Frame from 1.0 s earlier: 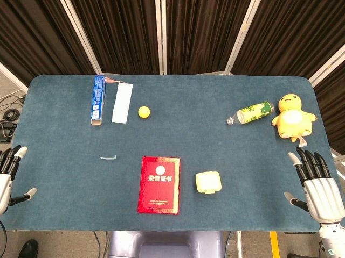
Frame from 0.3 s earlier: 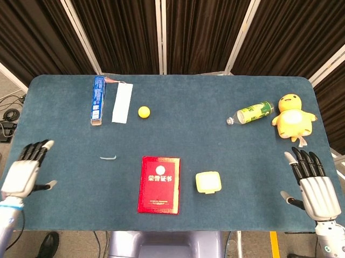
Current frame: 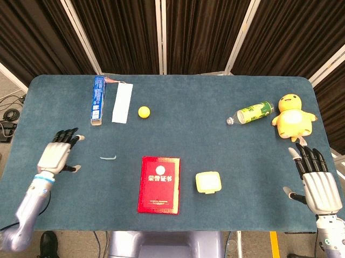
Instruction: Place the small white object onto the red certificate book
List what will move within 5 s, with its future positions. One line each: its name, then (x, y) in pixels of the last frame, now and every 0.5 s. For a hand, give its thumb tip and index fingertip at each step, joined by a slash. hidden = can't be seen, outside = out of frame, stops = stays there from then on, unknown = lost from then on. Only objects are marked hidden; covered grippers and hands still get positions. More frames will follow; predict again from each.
small white strip: (108, 158) (108, 158) (108, 158) (109, 159) (116, 155) (144, 158) (161, 174) (161, 177) (158, 178) stops
left robot hand: (80, 167)/(84, 138) (99, 159)/(102, 149) (102, 159)/(103, 154) (105, 159)/(105, 157) (112, 155)/(113, 153) (140, 157)/(141, 155) (159, 172)/(160, 171) (159, 175)/(161, 174) (162, 172)/(170, 164) (134, 166)/(152, 136) (69, 163)/(66, 123)
right robot hand: (284, 188)/(289, 148) (289, 185)/(296, 146) (289, 184)/(296, 145) (290, 183)/(297, 144) (289, 183)/(297, 144) (292, 182)/(300, 141) (293, 182)/(301, 141) (293, 181)/(301, 141) (293, 181)/(300, 141) (288, 182)/(294, 142) (264, 172)/(251, 142)

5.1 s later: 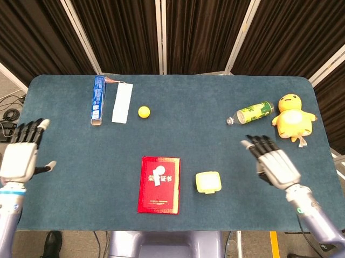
left robot hand: (56, 162)/(49, 120) (44, 171)/(33, 129) (45, 170)/(34, 128) (46, 170)/(35, 128) (46, 170)/(35, 128) stops
right robot hand: (259, 170)/(242, 141) (197, 180)/(184, 166) (166, 182)/(160, 176) (164, 185)/(157, 181) (163, 187)/(156, 184) (164, 188)/(157, 185) (165, 188)/(157, 186) stops

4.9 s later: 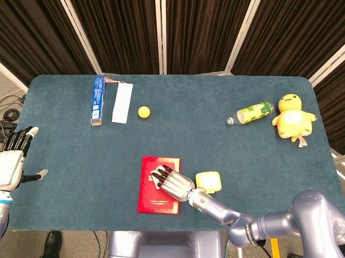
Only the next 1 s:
right robot hand: (167, 189)/(160, 186) (166, 187)/(158, 183) (191, 172)/(172, 153)

